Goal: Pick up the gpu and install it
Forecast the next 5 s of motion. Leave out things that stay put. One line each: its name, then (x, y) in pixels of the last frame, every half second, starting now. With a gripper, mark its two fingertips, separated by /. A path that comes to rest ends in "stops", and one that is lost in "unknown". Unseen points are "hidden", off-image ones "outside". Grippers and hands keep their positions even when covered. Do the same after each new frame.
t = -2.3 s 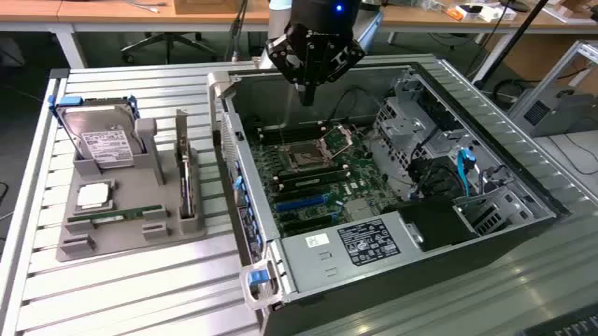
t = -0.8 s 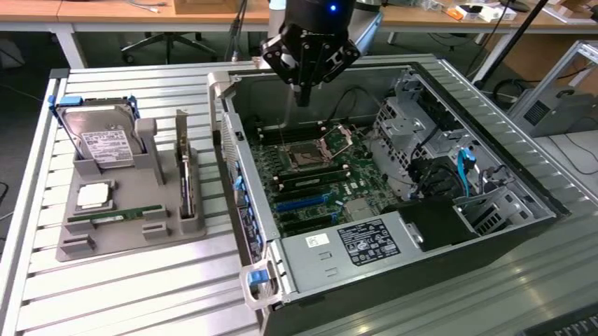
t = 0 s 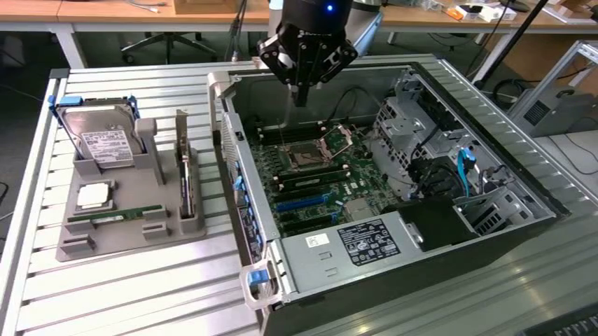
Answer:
gripper: (300, 101)/(299, 101) (297, 101)/(297, 101) (295, 101)/(295, 101) (294, 101)/(293, 101) (292, 102)/(291, 102) (290, 102)/(289, 102) (288, 102)/(287, 102) (286, 102)/(285, 102) (284, 102)/(283, 102) (277, 103)/(277, 103) (272, 104)/(271, 104)

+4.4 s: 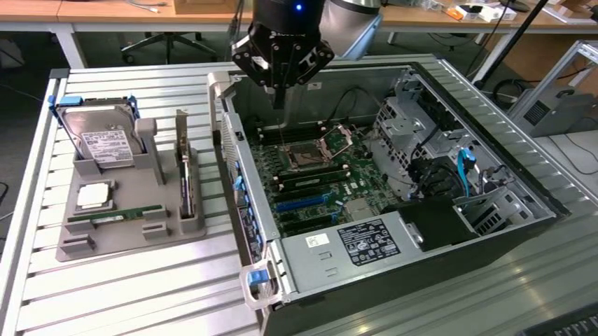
gripper: (279, 103)/(279, 103) (272, 104)/(272, 104) (270, 104)/(270, 104) (268, 104)/(267, 104) (265, 104)/(265, 104) (262, 105)/(262, 105) (260, 105)/(260, 105) (258, 105)/(258, 105) (257, 105)/(256, 105) stops

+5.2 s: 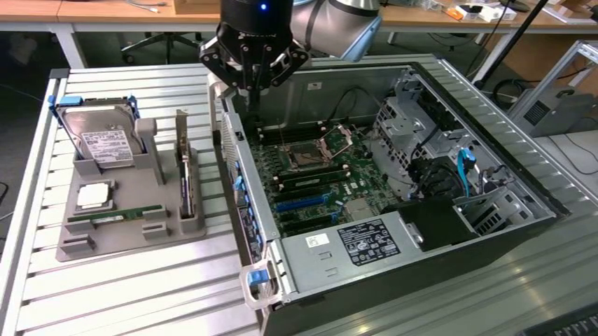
gripper: (252, 106)/(252, 106) (251, 106)/(251, 106) (249, 106)/(248, 106) (246, 106)/(246, 106) (245, 106)/(244, 107) (244, 107)/(243, 107) (241, 107)/(241, 107) (239, 107)/(239, 107) (237, 107)/(236, 107) stops

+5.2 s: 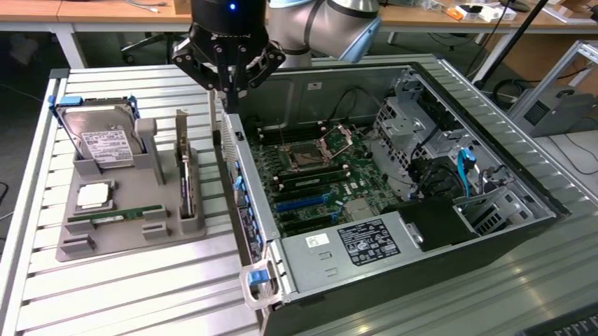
gripper: (233, 108)/(232, 108) (231, 108)/(230, 108) (229, 108)/(229, 108) (227, 108)/(226, 108) (225, 109)/(225, 109) (223, 109)/(223, 109) (221, 109)/(221, 109) (219, 109)/(218, 109) (216, 110)/(216, 110) stops

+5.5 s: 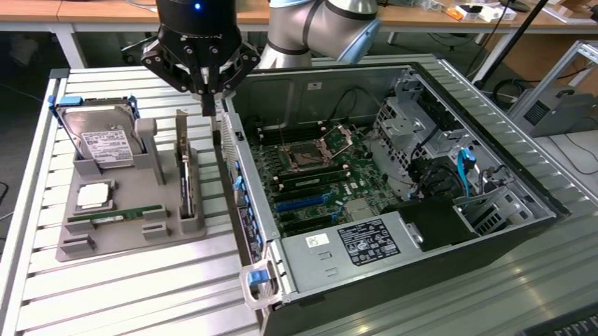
gripper: (209, 110)/(209, 110) (207, 110)/(206, 111) (204, 111)/(203, 111) (201, 111)/(201, 111) (199, 111)/(198, 111) (197, 112)/(196, 112) (194, 112)/(194, 112) (192, 112)/(192, 112) (190, 112)/(190, 112) stops

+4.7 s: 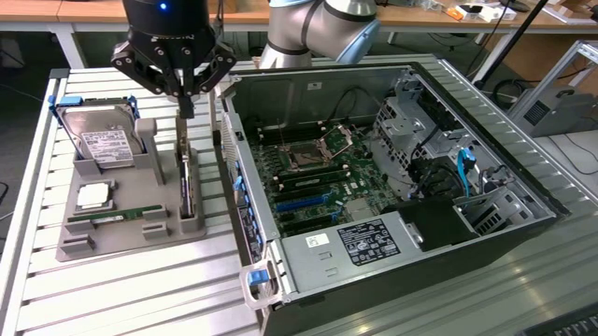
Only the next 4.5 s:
gripper: (187, 113)/(187, 113) (185, 113)/(184, 113) (180, 113)/(180, 113) (178, 114)/(177, 114) (178, 114)/(177, 114) (178, 114)/(177, 114) (178, 114)/(177, 114) (186, 113)/(169, 114) (191, 112)/(164, 114) (191, 113)/(164, 115)

